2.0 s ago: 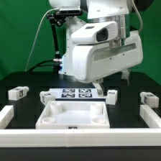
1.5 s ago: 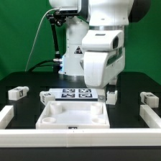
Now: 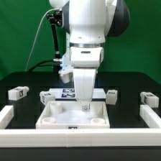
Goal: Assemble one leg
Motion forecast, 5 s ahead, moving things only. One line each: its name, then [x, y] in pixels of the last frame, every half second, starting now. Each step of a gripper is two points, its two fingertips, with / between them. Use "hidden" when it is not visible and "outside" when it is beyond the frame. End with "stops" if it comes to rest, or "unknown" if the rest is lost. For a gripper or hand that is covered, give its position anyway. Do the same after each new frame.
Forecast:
white square tabletop: [75, 115] [74, 115] [73, 115] [73, 115] [76, 116] [91, 118] [103, 117] [116, 117] stops
gripper: [85, 110]/[87, 101] [81, 114]/[83, 104] [81, 112]/[83, 106] [82, 110]/[82, 109] [85, 111]/[85, 110] [93, 111]/[93, 110] [104, 111]/[104, 110] [117, 110]/[116, 110] [117, 112]/[116, 108] [118, 115]/[115, 106] [121, 109]/[118, 101]

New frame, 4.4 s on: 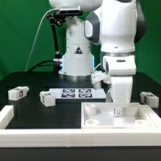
gripper: [118, 114]/[115, 106] [119, 112]/[116, 103] [126, 95]/[126, 89] [120, 96]/[133, 91] [132, 92]/[153, 90] [134, 91]/[156, 90] [134, 90]/[155, 90] [137, 92]/[158, 92] [140, 98]/[160, 98] [140, 100]/[160, 100] [145, 100]/[154, 100]

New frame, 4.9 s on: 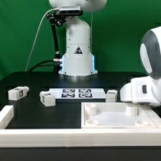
white table leg with tags: [149, 100] [148, 99] hidden hidden [142, 79] [138, 81] [147, 93] [149, 97] [146, 102] [144, 103] [143, 104]
gripper: [145, 100]/[154, 100] [145, 99]/[154, 99] [139, 77]/[149, 76] [145, 84]/[156, 84] [136, 78]/[147, 77] [132, 77]/[144, 76] [143, 92]/[154, 90] [143, 93]/[154, 92] [141, 96]/[152, 95] [137, 100]/[149, 98] [136, 100]/[148, 99]

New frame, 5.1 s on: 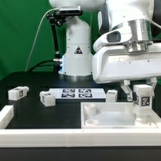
white table leg with tags: [142, 104] [144, 106] [145, 108] [145, 109] [145, 109] [145, 109] [145, 109] [142, 108] [143, 109] [144, 109] [144, 110]
gripper: [135, 100]/[147, 99] [137, 105]/[148, 104] [138, 106]/[149, 105] [131, 107]/[156, 104] [132, 103]/[158, 100] [132, 104]/[158, 99] [127, 107]/[154, 102] [134, 107]/[147, 104] [137, 106]/[151, 106] [139, 105]/[149, 108] [140, 104]/[146, 108]

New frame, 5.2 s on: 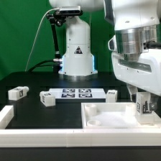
gripper: [137, 103]/[150, 109] [130, 104]/[158, 107] [128, 107]/[158, 105] [136, 106]/[150, 106] [136, 106]/[150, 106] [141, 106]/[148, 108] [146, 105]/[145, 109] [148, 104]/[145, 112] [139, 104]/[157, 110] [134, 106]/outside [139, 107]/[156, 106]

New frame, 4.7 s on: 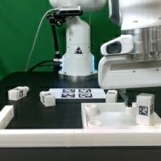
gripper: [133, 107]/outside [140, 107]/[154, 106] [139, 107]/[152, 108] [143, 106]/[149, 108] [150, 106]/[146, 108] [151, 105]/[145, 109] [148, 103]/[157, 109] [142, 103]/outside [133, 106]/outside [137, 106]/[152, 106] [136, 106]/[150, 106]

